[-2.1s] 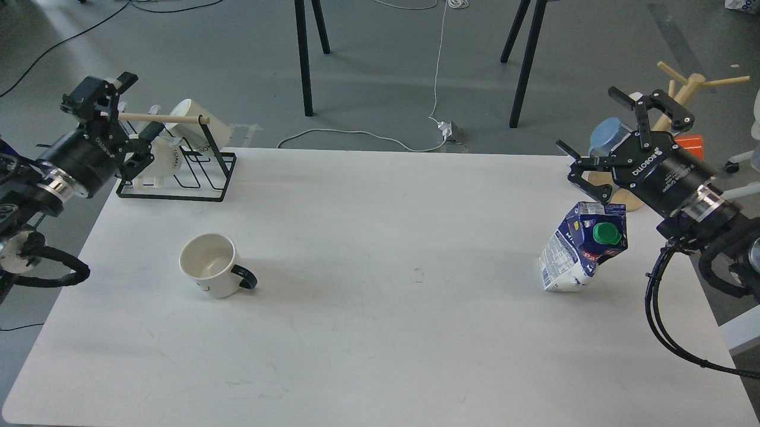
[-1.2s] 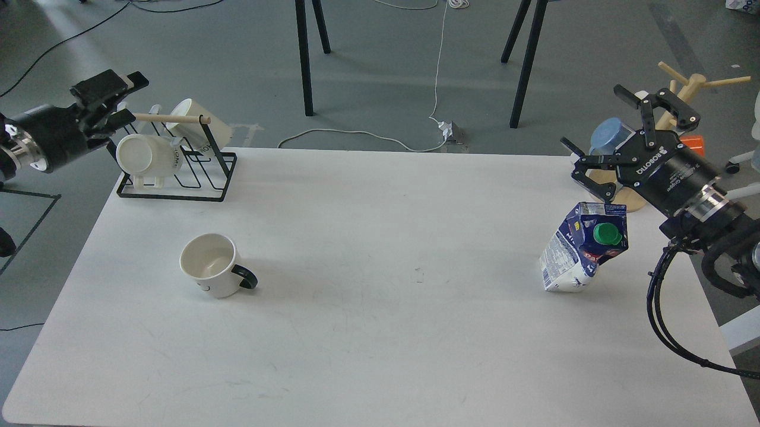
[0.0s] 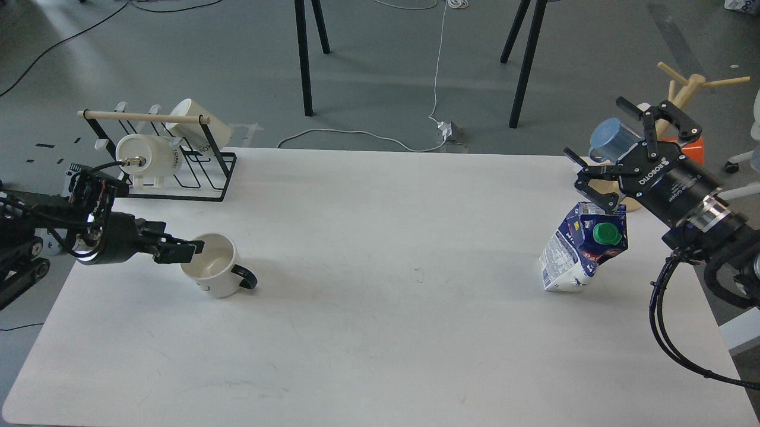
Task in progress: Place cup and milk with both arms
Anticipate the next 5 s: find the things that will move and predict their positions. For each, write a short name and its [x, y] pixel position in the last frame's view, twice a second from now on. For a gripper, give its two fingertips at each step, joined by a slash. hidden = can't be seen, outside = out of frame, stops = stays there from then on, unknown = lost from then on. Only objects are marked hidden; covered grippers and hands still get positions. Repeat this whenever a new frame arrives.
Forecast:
white cup with black handle: [214, 266] [210, 270] [216, 264] [274, 229] [370, 269] [378, 289] [384, 305] [383, 309] stops
robot's left gripper: [195, 251]/[158, 234] [192, 272]/[181, 267] [189, 256]/[188, 256] [255, 205]/[255, 204] [371, 256]/[371, 254] [378, 279]/[376, 275] [378, 287]/[375, 281] [378, 288]/[373, 280] [379, 292]/[372, 278] [374, 290]/[356, 263] [345, 179]/[320, 173]
robot's right gripper: [615, 107]/[566, 151] [616, 111]/[568, 155] [615, 116]/[568, 160] [625, 108]/[575, 151] [633, 105]/[582, 147] [632, 106]/[581, 148] [632, 107]/[581, 149] [632, 108]/[581, 149] [632, 109]/[582, 151] [632, 109]/[582, 151] [647, 84]/[592, 127]

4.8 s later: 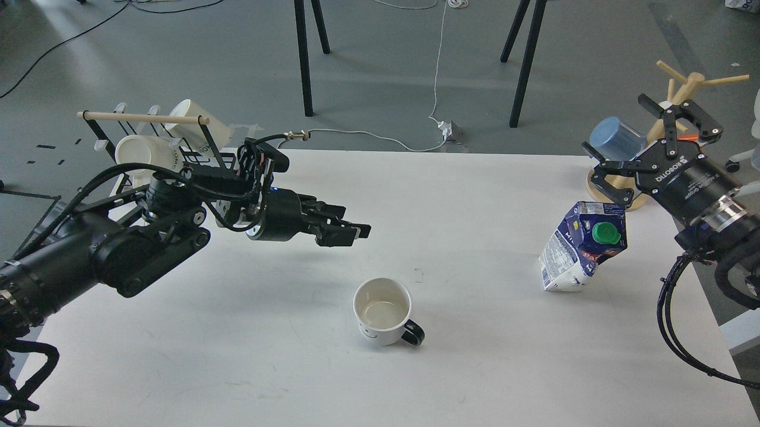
blue and white milk carton: [582, 247] [582, 247] [582, 247] [582, 247] [582, 247] [582, 247] [581, 246] [575, 245] [567, 233] [493, 253] [462, 279]
robot's left gripper: [361, 230]/[336, 214] [257, 93]/[254, 121] [174, 77]/[199, 116] [185, 101]/[205, 138] [190, 110]/[208, 147] [196, 121]/[211, 157] [192, 128]/[207, 164] [202, 134]/[215, 170] stops
robot's right gripper: [637, 102]/[585, 144] [758, 11]/[684, 38] outside/[754, 173] [730, 297]/[677, 294] [642, 316]/[594, 316] [614, 291]/[568, 294] [599, 277]/[553, 279] [579, 257]/[556, 258] [568, 249]/[559, 250] [490, 262]/[481, 266] [467, 292]/[457, 297]

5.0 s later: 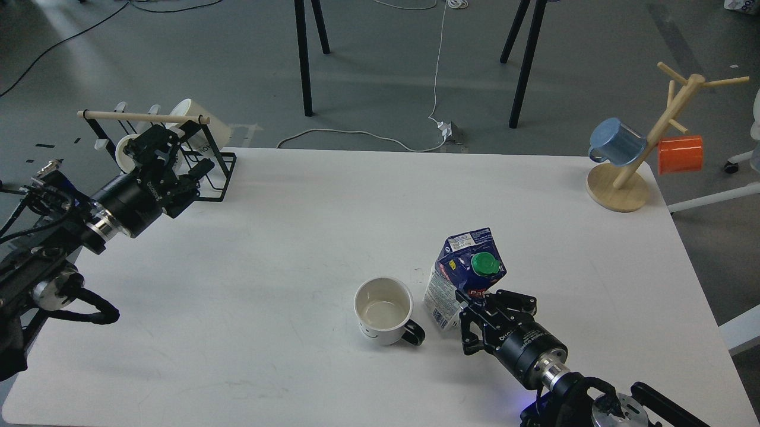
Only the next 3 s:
robot's right gripper: [467, 291]/[457, 297] [465, 296]/[449, 306] [482, 302]/[440, 327] [490, 330]/[446, 358] [618, 301]/[565, 327] [669, 131]/[606, 164] unknown

